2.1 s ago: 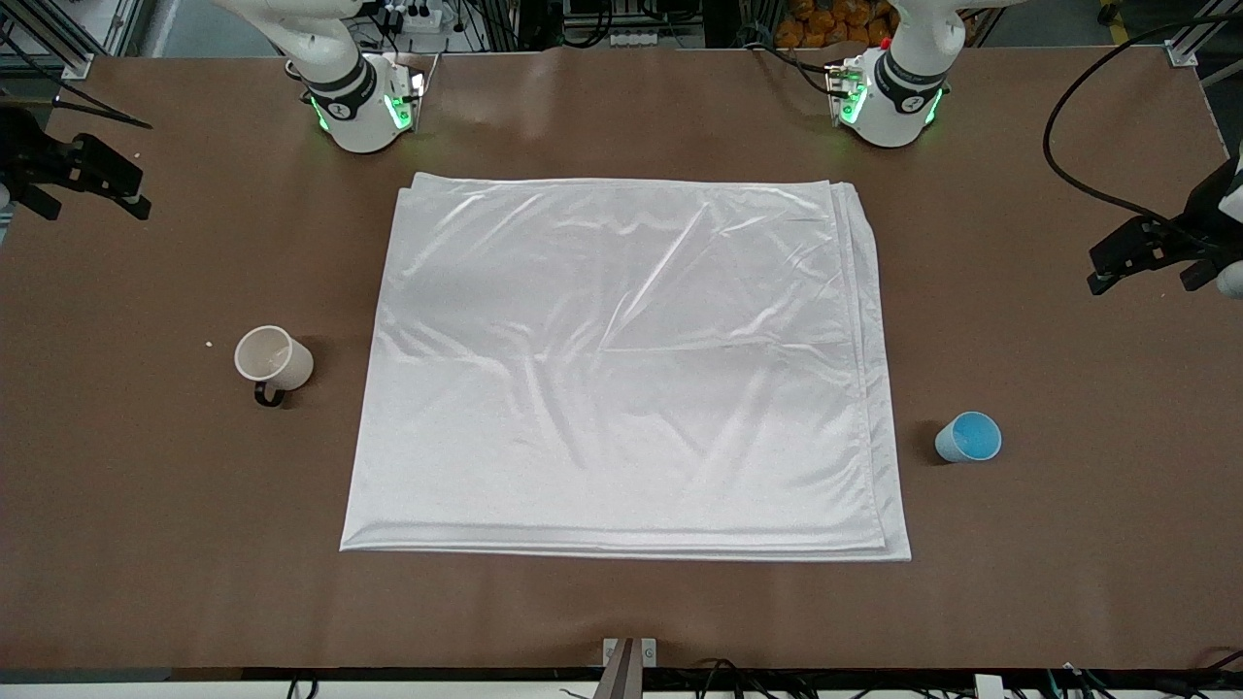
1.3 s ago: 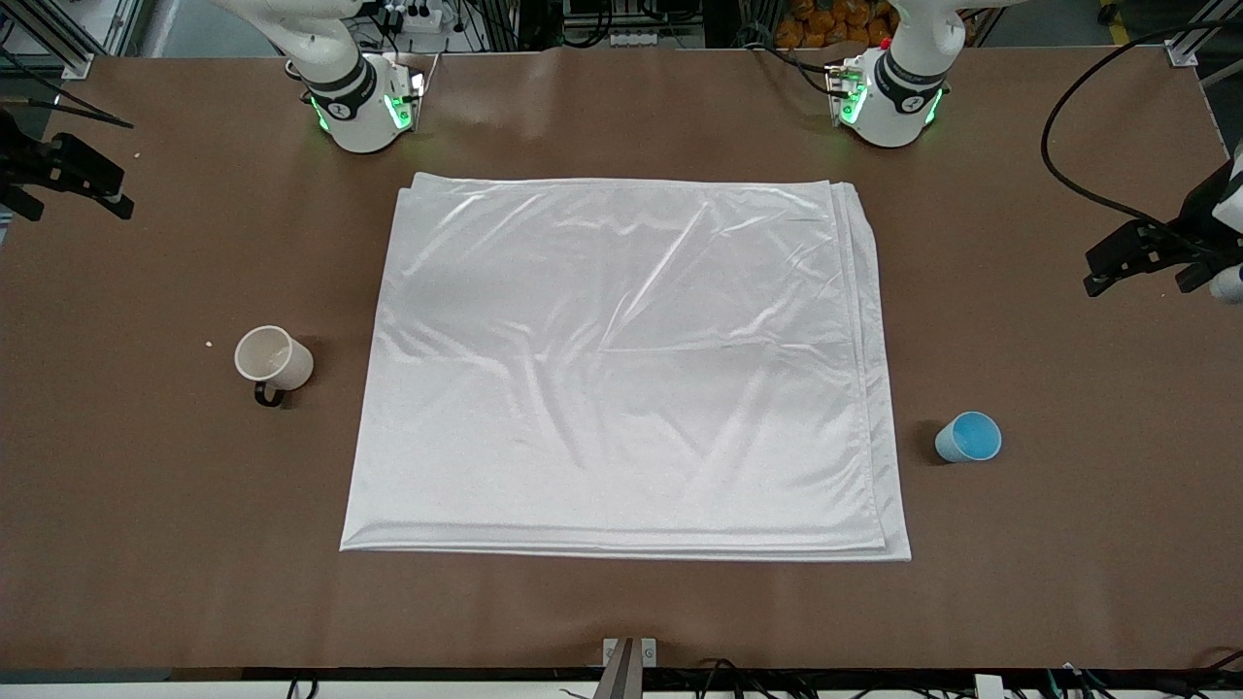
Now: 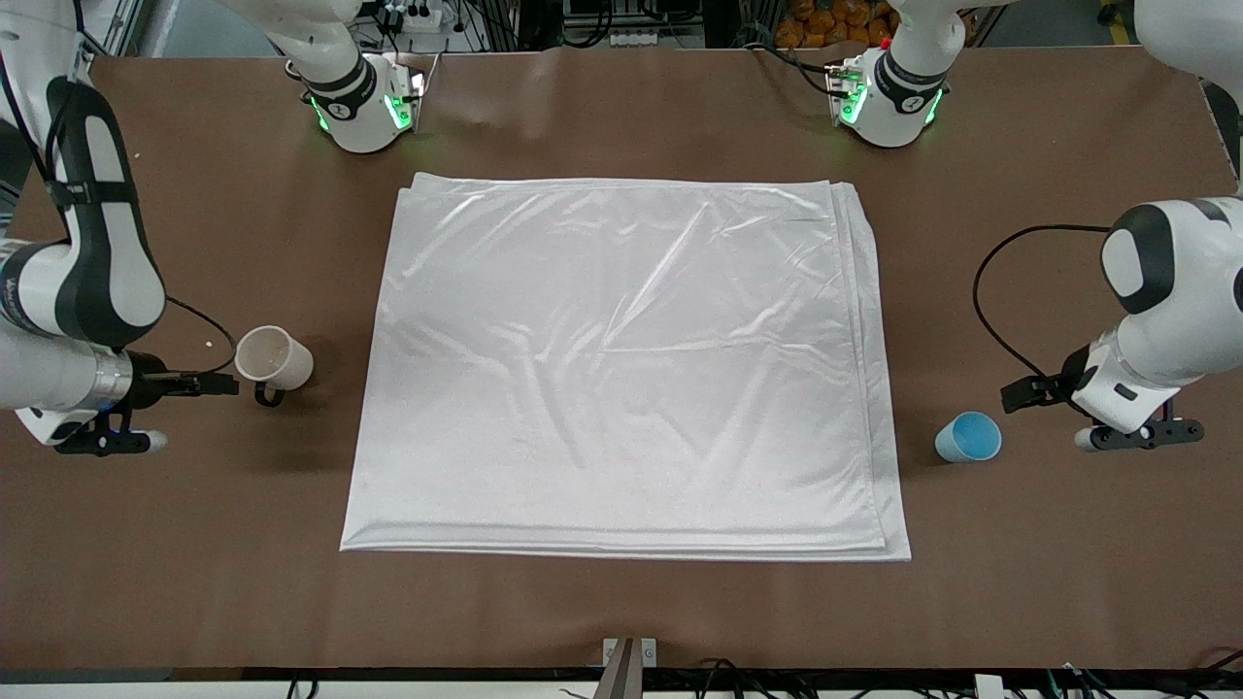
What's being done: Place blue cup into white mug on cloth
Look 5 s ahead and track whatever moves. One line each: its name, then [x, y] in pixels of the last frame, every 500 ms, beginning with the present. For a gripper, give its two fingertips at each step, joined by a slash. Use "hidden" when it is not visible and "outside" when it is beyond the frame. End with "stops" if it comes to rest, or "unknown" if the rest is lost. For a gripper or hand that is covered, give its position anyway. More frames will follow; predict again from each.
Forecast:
white mug: [274, 361] [274, 361] [274, 361] [287, 355] [339, 344] [477, 341] [591, 346] [633, 365] [655, 371] stops
blue cup: [969, 437] [969, 437] [969, 437] [969, 437] [969, 437] [965, 441] [956, 445] [930, 442] [885, 430] [840, 418] [781, 399]
robot's left gripper: [1009, 408]/[1069, 402] [989, 432]/[1044, 426] [975, 440]/[1028, 434] [972, 440]/[1017, 435] [983, 440]/[991, 439] [984, 443]/[987, 442] [972, 451]/[976, 451] [949, 445]/[952, 446] [900, 436]/[903, 436] [863, 425]/[866, 425] [794, 401]/[797, 401]
robot's right gripper: [179, 388]/[233, 387] [216, 399]/[265, 399] [253, 386]/[285, 385] [276, 383]/[284, 383] [329, 375]/[339, 376] [469, 363]/[478, 368] [572, 370]/[579, 377] [607, 382]/[613, 390] [623, 381]/[636, 399] [562, 370]/[600, 402] [457, 374]/[508, 390]

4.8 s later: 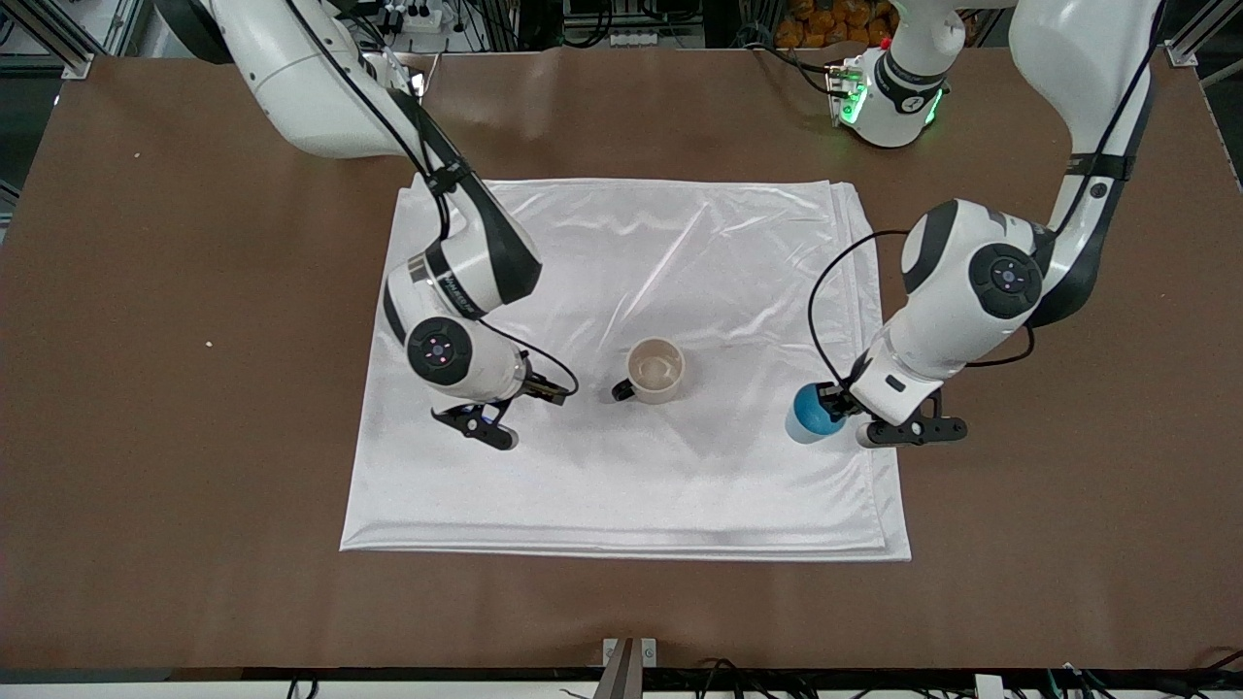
blue cup: [816, 412] [742, 384] [689, 361] [665, 358] [659, 362] stops
robot's left gripper: [833, 416]/[836, 416] [759, 386]/[761, 385] [707, 360]/[710, 359] [682, 352]/[685, 351] [679, 352]/[682, 351] [669, 351]/[683, 347] [644, 360]/[698, 347] [688, 349]/[747, 331] [787, 310]/[858, 293] [874, 267]/[951, 254] [973, 271]/[1057, 276]
robot's right gripper: [505, 371]/[553, 392] [406, 371]/[458, 380] [355, 310]/[408, 315] [260, 241]/[318, 244] [215, 237]/[280, 237] [184, 244]/[262, 242] [177, 272]/[252, 272] [157, 282]/[231, 281] [157, 275]/[229, 274] [150, 279]/[222, 277] [117, 271]/[192, 270]

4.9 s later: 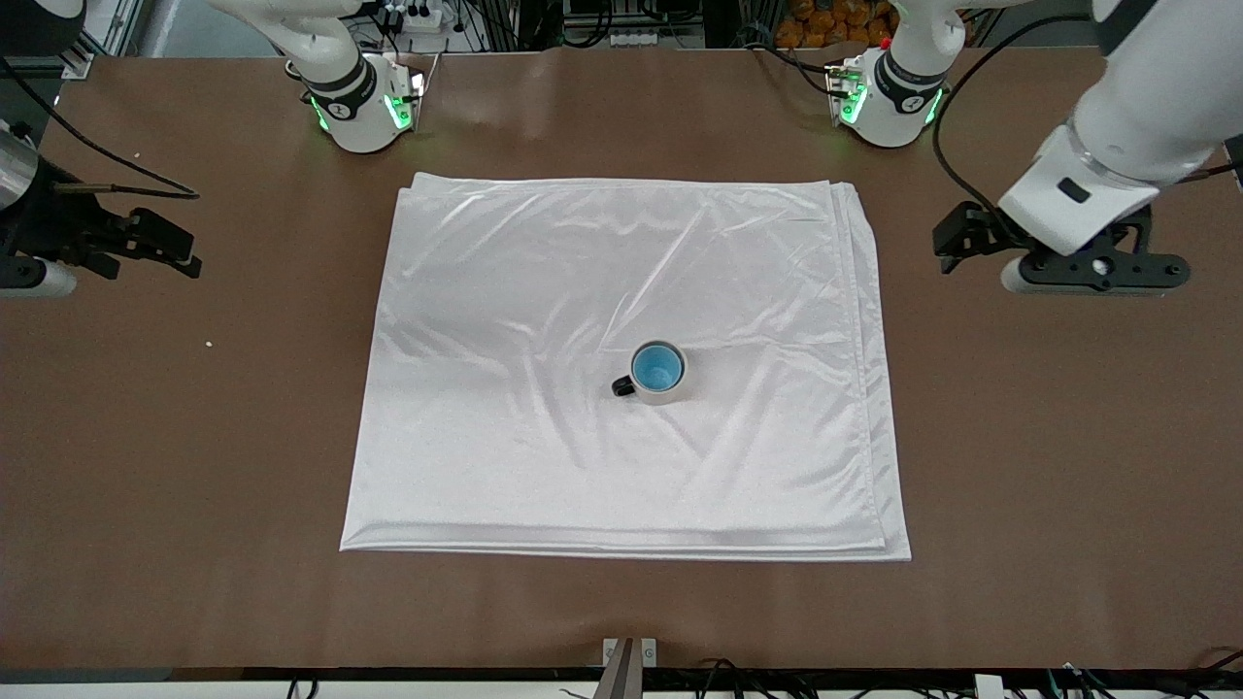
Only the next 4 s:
robot's left gripper: [946, 267]/[1030, 269] [1004, 276]/[1089, 280] [1065, 285]/[1150, 283] [1076, 289]/[1162, 286] [1083, 286]/[1171, 282] [1066, 287]/[1149, 285] [1077, 274]/[1162, 271] stops

